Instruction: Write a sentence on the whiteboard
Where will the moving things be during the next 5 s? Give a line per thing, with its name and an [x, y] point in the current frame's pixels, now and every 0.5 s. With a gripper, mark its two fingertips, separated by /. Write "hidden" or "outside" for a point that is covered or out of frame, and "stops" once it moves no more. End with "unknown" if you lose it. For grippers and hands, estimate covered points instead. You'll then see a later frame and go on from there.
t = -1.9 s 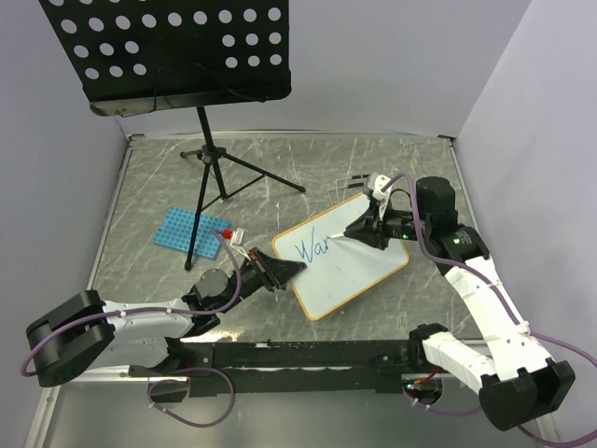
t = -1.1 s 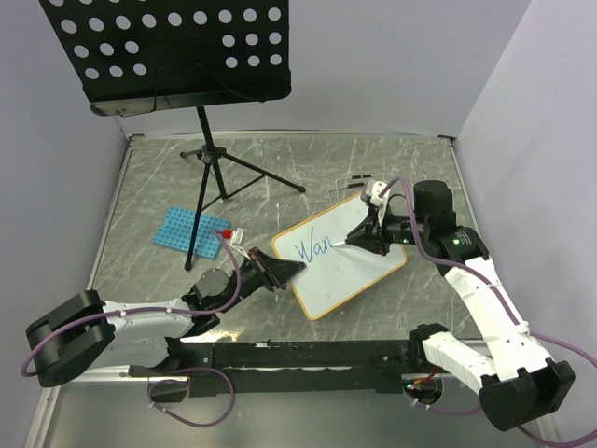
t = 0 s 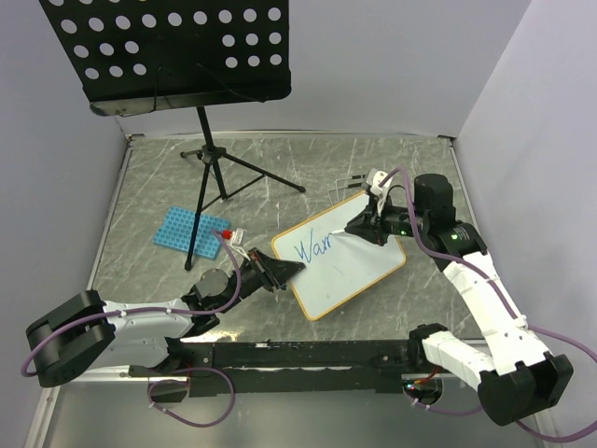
white marker pen: [341, 231] [345, 240] [344, 237] [343, 230] [346, 231] [349, 238] [348, 236] [348, 229] stops
robot's right gripper: [346, 228]/[347, 224] [349, 237]/[351, 234] [348, 235]/[349, 232] [346, 226]/[348, 223] [351, 224]/[353, 221] [353, 238]/[354, 235] [352, 231]/[354, 227] [355, 222]/[357, 219] [355, 221]/[356, 218] [353, 218]/[355, 215] [354, 223]/[356, 220]

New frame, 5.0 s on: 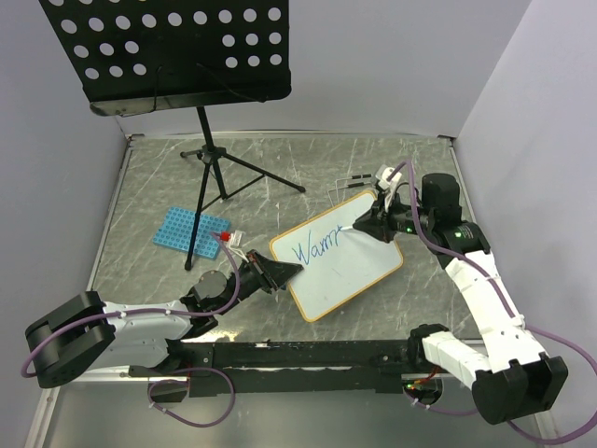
white marker pen: [350, 228] [353, 235] [359, 226] [360, 220] [359, 221] [358, 225] [357, 227] [357, 229] [356, 227] [354, 235] [353, 242]
robot's right gripper: [354, 224]/[356, 221] [357, 232]/[359, 229] [364, 221]/[366, 218] [364, 216]/[366, 213] [361, 218]/[363, 215] [361, 223]/[362, 220] [365, 221]/[368, 219] [364, 229]/[366, 227] [361, 221]/[362, 218] [358, 233]/[359, 229] [359, 239]/[360, 235]

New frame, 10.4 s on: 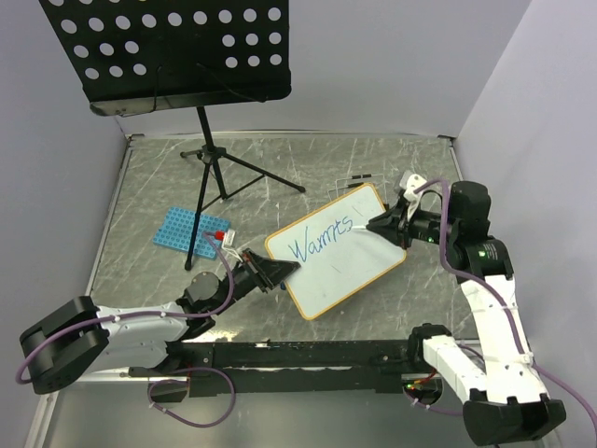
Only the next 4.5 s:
white marker pen: [363, 228] [367, 208] [368, 199] [367, 200] [363, 206] [366, 213] [368, 230] [366, 219] [363, 209] [361, 209]
robot's right gripper: [367, 225]/[369, 221] [373, 205]/[375, 202] [374, 197]/[376, 194] [372, 197]/[374, 194] [367, 203]/[369, 200] [370, 211]/[372, 208] [372, 227]/[374, 224] [369, 220]/[371, 217] [366, 206]/[368, 203] [365, 206]/[367, 203]

